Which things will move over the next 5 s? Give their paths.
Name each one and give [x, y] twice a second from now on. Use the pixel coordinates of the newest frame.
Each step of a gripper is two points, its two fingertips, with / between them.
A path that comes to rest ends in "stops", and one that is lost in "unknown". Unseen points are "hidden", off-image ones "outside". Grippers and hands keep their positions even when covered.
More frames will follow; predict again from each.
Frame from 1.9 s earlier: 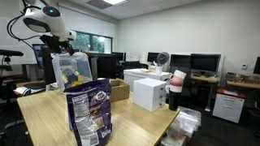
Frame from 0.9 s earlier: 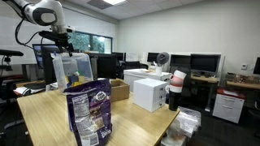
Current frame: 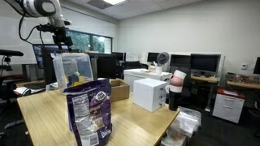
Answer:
gripper: [70, 51]/[62, 50] [69, 51]/[61, 50] [68, 54]/[64, 53] [64, 55]/[64, 55] [63, 55]/[59, 57] [65, 52]/[57, 58] [67, 51]/[59, 59] [71, 51]/[63, 59] [75, 48]/[68, 56] [81, 46]/[74, 55] [82, 52]/[78, 56]

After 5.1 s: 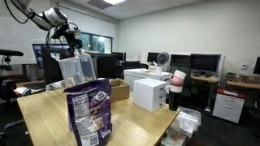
clear plastic bin: [78, 73] [81, 72] [83, 71] [76, 71] [73, 72] [72, 72] [58, 73] stops
colourful toy blocks: [78, 82] [81, 80] [82, 79] [76, 81] [72, 87] [71, 88] hidden hidden hidden hidden hidden
gripper: [82, 54]/[79, 57] [84, 55]/[81, 55] [84, 55]/[81, 55] [79, 59]/[77, 58] [76, 64]/[75, 62] [73, 64]/[72, 62] [62, 61]/[60, 59] [61, 60]/[59, 59] [62, 60]/[60, 59] [62, 60]/[61, 58] [63, 58]/[61, 57]

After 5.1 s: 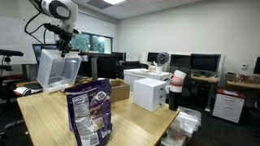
clear plastic bin: [59, 71] [58, 72] [58, 73] [58, 73] [58, 73] [59, 74] [60, 74] [55, 73] [53, 73] [52, 73] [51, 74]
gripper: [63, 58]/[61, 56] [63, 57]/[60, 56] [63, 56]/[60, 55] [63, 55]/[61, 55] [63, 54]/[61, 54] [63, 52]/[61, 53] [62, 52]/[60, 52] [59, 51]/[56, 52] [57, 50]/[55, 51] [54, 50]/[52, 51] [52, 50]/[50, 51]

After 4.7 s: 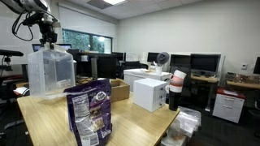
clear plastic bin: [52, 73] [50, 75] [50, 76] [52, 74] [52, 74] [51, 76] [49, 77] stops
gripper: [53, 49]/[51, 50] [51, 50]/[49, 52] [51, 49]/[49, 52] [52, 47]/[50, 50] [51, 45]/[50, 49] [51, 46]/[48, 53] [59, 45]/[53, 53] [65, 36]/[59, 40] [66, 45]/[60, 44] [62, 58]/[55, 53] [54, 64]/[48, 55]

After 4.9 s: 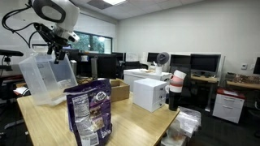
clear plastic bin: [49, 78] [47, 78] [40, 83] [33, 88] [35, 90] [39, 90] stops
gripper: [55, 64]/[49, 55] [50, 64]/[44, 53] [35, 66]/[27, 55] [41, 81]/[32, 74] [54, 87]/[44, 83] [61, 85]/[53, 85] [48, 84]/[46, 87] [27, 87]/[30, 88] [23, 92]/[25, 90] [27, 91]/[27, 90] [37, 90]/[37, 89]

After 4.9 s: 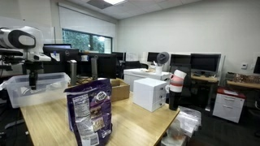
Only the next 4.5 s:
clear plastic bin: [37, 89] [42, 88] [47, 88] [49, 87] stops
gripper: [34, 90]/[34, 90] [44, 88]/[44, 87] [51, 89]/[50, 88] [55, 88]/[55, 87] [52, 83]/[49, 81] [52, 72]/[43, 69] [60, 64]/[47, 63] [66, 56]/[56, 57] [65, 50]/[56, 53] [63, 49]/[55, 52]

